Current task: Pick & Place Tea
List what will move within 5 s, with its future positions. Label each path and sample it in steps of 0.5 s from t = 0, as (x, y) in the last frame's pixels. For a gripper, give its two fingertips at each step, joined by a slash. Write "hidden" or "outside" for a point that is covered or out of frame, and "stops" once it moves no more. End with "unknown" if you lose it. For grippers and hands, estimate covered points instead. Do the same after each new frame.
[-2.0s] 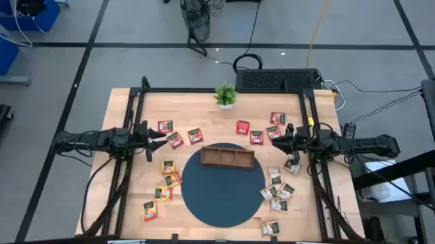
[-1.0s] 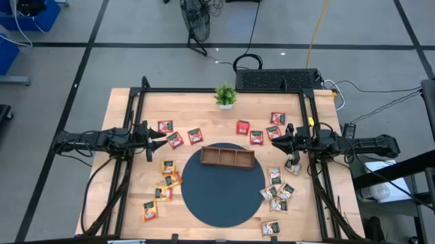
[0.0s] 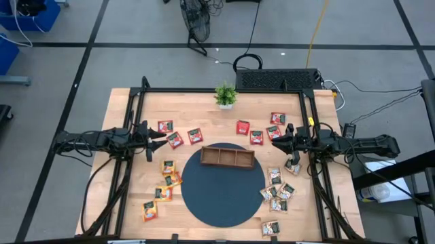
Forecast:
robot's right gripper: (270, 145)/(270, 142) (270, 145)/(270, 142) (270, 145)/(270, 142) (270, 145)/(270, 142) (270, 145)/(270, 142) (270, 145)/(270, 142) (271, 143)/(271, 141) (274, 140)/(273, 138) (271, 143)/(270, 140) (269, 146)/(269, 144) (271, 160)/(270, 158)

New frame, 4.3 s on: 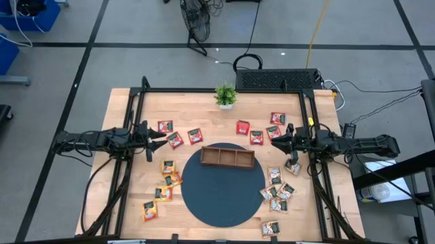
beige tea packet: (292, 167) (292, 167) (292, 167) (292, 167) (292, 167) (292, 167) hidden hidden hidden (273, 171) (265, 169)
robot's right gripper: (270, 144)/(270, 142) (271, 159)/(270, 157) (270, 160)/(270, 158) (269, 152)/(268, 150) (267, 166)/(267, 158) (294, 167)/(298, 159) (292, 168)/(297, 161) (294, 167)/(295, 164) (290, 164)/(290, 163) (273, 164)/(273, 164) (261, 165)/(261, 165)

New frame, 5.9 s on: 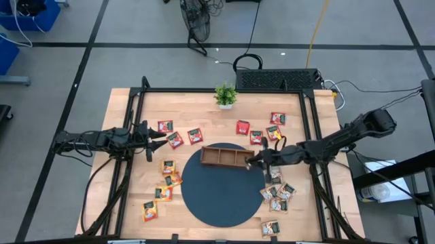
beige tea packet: (248, 163) (243, 157) (239, 157) (239, 157) (239, 159) (240, 160) (241, 158) (242, 154) (244, 155) (246, 158) (245, 154)
robot's right gripper: (245, 162)/(245, 162) (241, 155)/(241, 155) (241, 157)/(241, 150) (240, 155)/(240, 146) (237, 157)/(234, 149) (237, 158)/(235, 153) (239, 155)/(239, 155) (244, 146)/(244, 145) (242, 154)/(242, 154) (249, 153)/(249, 153) (249, 149)/(249, 149)

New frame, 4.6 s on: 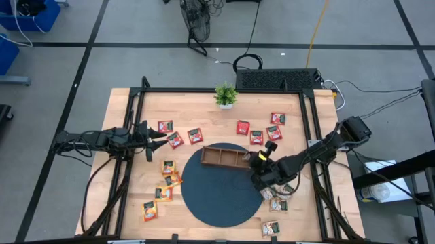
robot's right gripper: (250, 151)/(250, 151) (248, 149)/(248, 148) (244, 145)/(247, 140) (236, 159)/(236, 158) (245, 161)/(245, 161) (244, 157)/(244, 157) (244, 157)/(244, 157) (267, 167)/(267, 166) (277, 174)/(279, 163) (268, 180)/(268, 170) (265, 185)/(265, 182)

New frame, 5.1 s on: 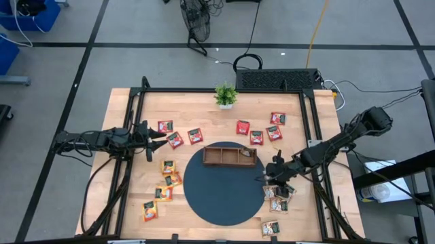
beige tea packet: (274, 176) (273, 176) (270, 175) (270, 172) (273, 163) hidden hidden hidden hidden hidden hidden
robot's right gripper: (268, 185)/(268, 184) (278, 174)/(278, 174) (266, 178)/(266, 178) (279, 177)/(279, 177) (280, 153)/(280, 153) (268, 157)/(268, 157) (279, 182)/(279, 182) (298, 165)/(298, 165) (284, 159)/(284, 159) (293, 153)/(293, 153) (293, 139)/(293, 139)

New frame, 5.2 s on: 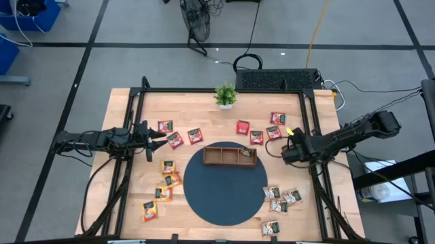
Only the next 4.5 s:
beige tea packet: hidden hidden hidden hidden hidden hidden hidden hidden (275, 155) (261, 158)
robot's right gripper: (298, 137)/(298, 137) (282, 143)/(282, 143) (271, 170)/(271, 170) (257, 174)/(257, 171) (261, 184)/(255, 175) (274, 160)/(279, 152) (276, 161)/(282, 154) (284, 162)/(288, 158) (277, 162)/(278, 161) (258, 159)/(258, 159)

